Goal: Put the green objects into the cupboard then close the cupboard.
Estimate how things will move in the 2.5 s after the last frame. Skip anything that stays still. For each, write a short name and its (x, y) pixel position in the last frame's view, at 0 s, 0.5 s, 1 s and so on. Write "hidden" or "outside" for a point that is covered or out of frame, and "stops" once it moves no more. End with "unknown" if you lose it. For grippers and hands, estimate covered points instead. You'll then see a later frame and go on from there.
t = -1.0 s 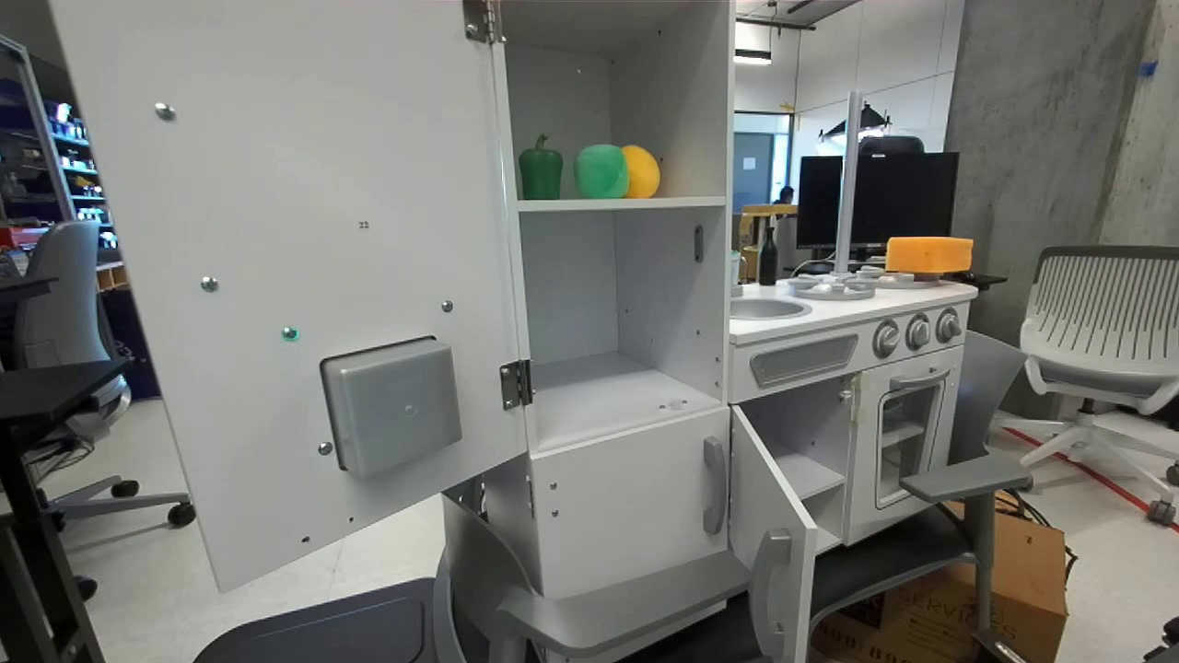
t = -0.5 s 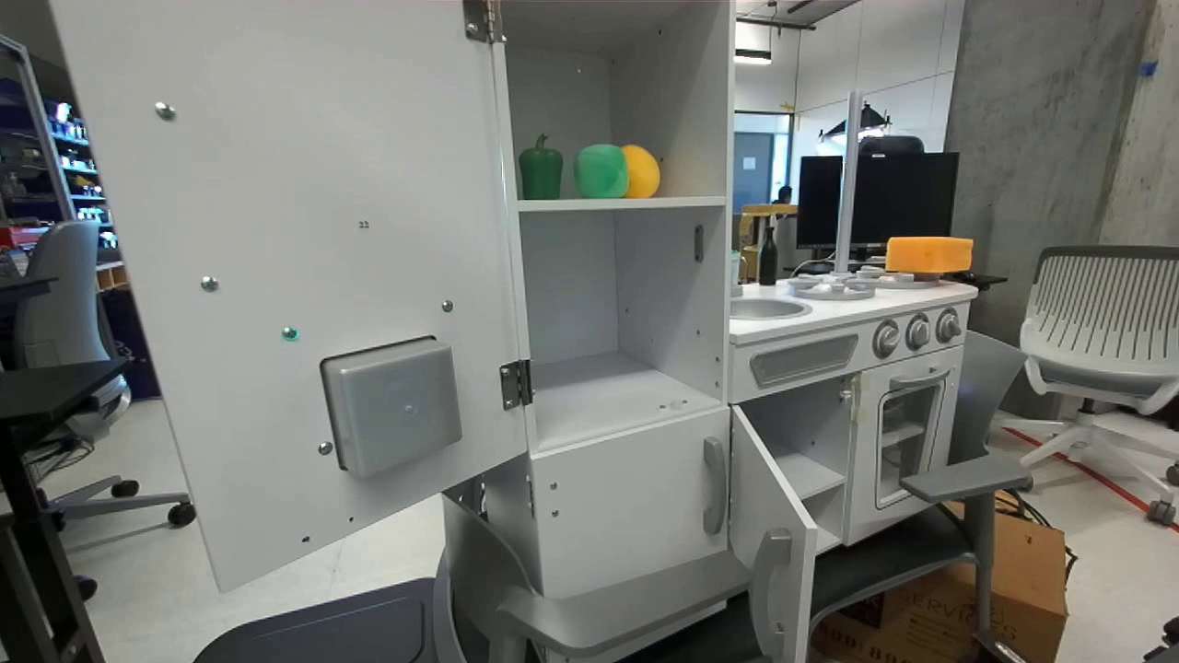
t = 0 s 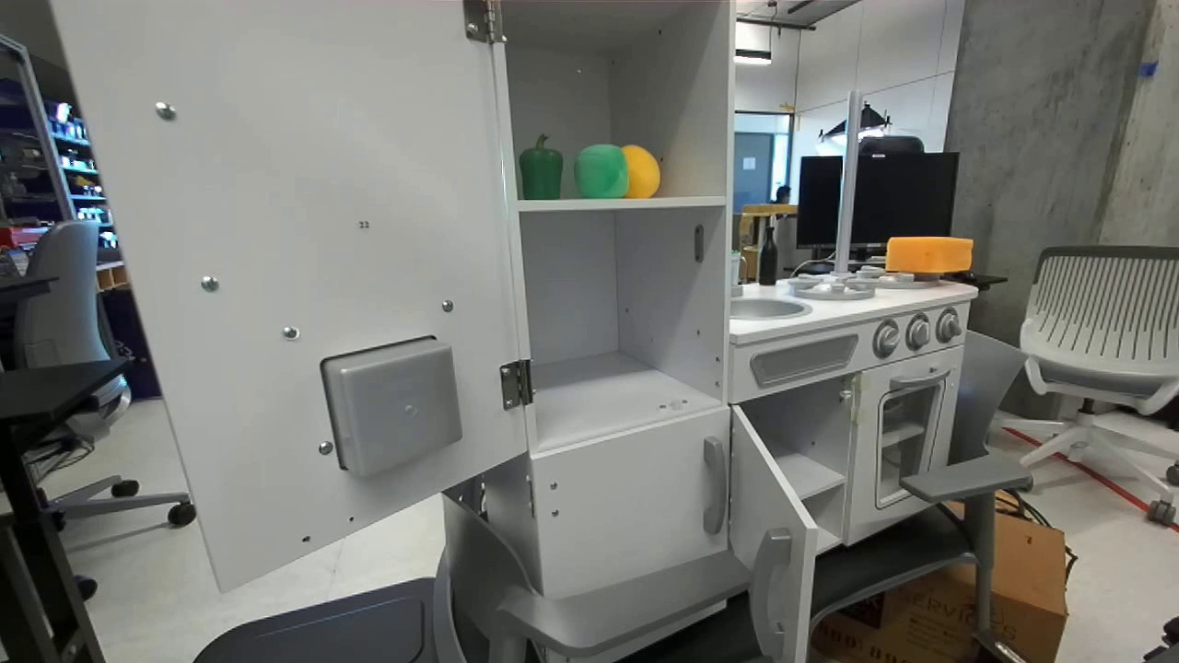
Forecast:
white cupboard door with gray dispenser: (322, 243) (454, 270) (658, 228) (633, 214) (623, 212) (623, 212)

